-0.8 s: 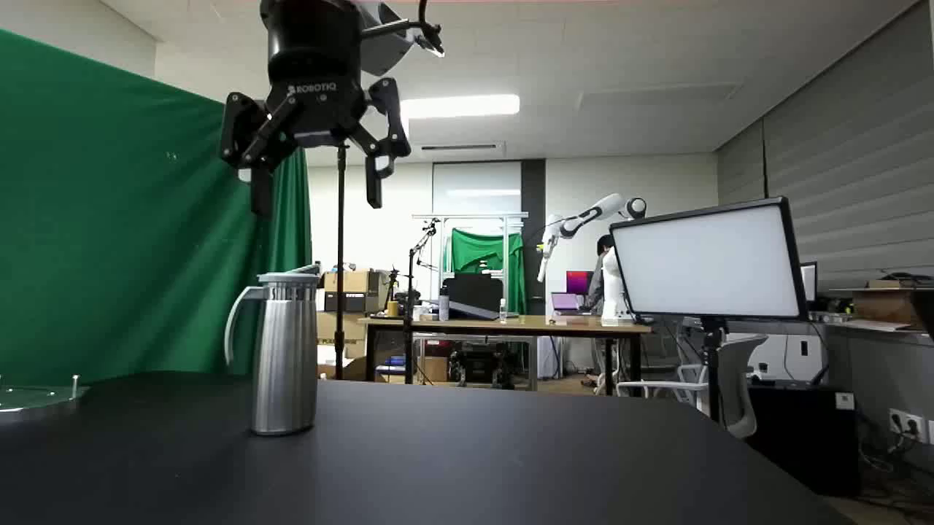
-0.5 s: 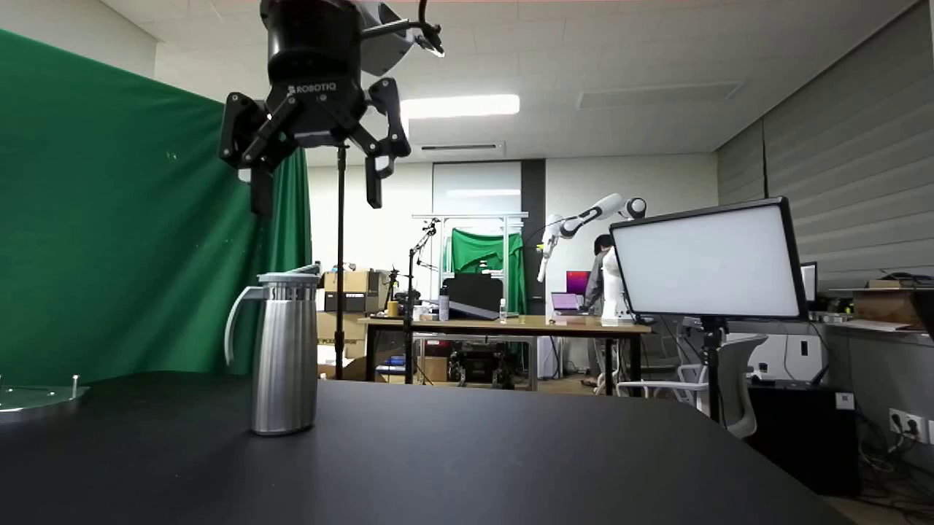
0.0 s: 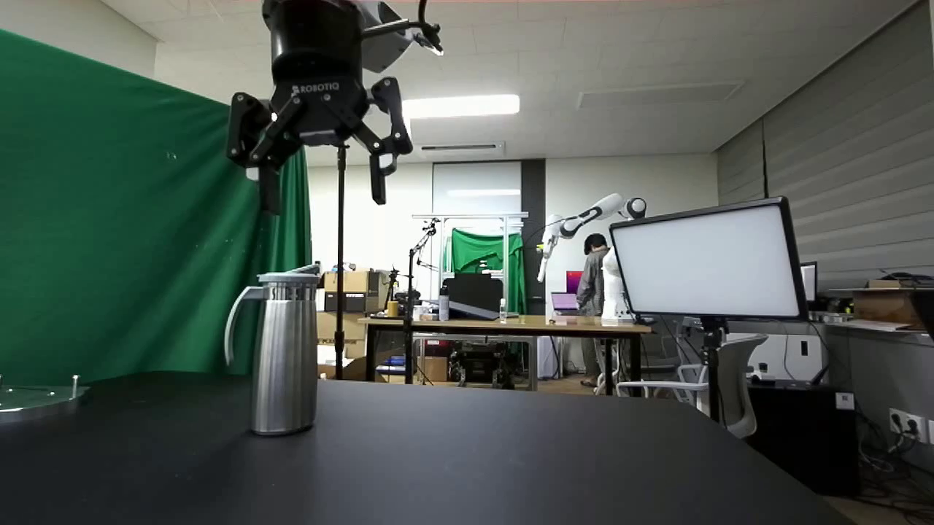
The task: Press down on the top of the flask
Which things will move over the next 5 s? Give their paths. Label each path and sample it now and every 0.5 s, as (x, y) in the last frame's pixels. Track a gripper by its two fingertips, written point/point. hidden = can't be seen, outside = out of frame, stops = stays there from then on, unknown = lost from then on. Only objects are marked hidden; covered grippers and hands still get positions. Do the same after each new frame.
gripper: (376, 203)/(276, 213) (379, 162)/(311, 170) (347, 182)/(323, 184) (320, 213)/(320, 212) (315, 214)/(315, 214) (314, 218)/(313, 218) (314, 244)/(314, 244) (316, 262)/(316, 262) (317, 273)/(316, 273) (315, 270)/(314, 270) (317, 231)/(309, 231)

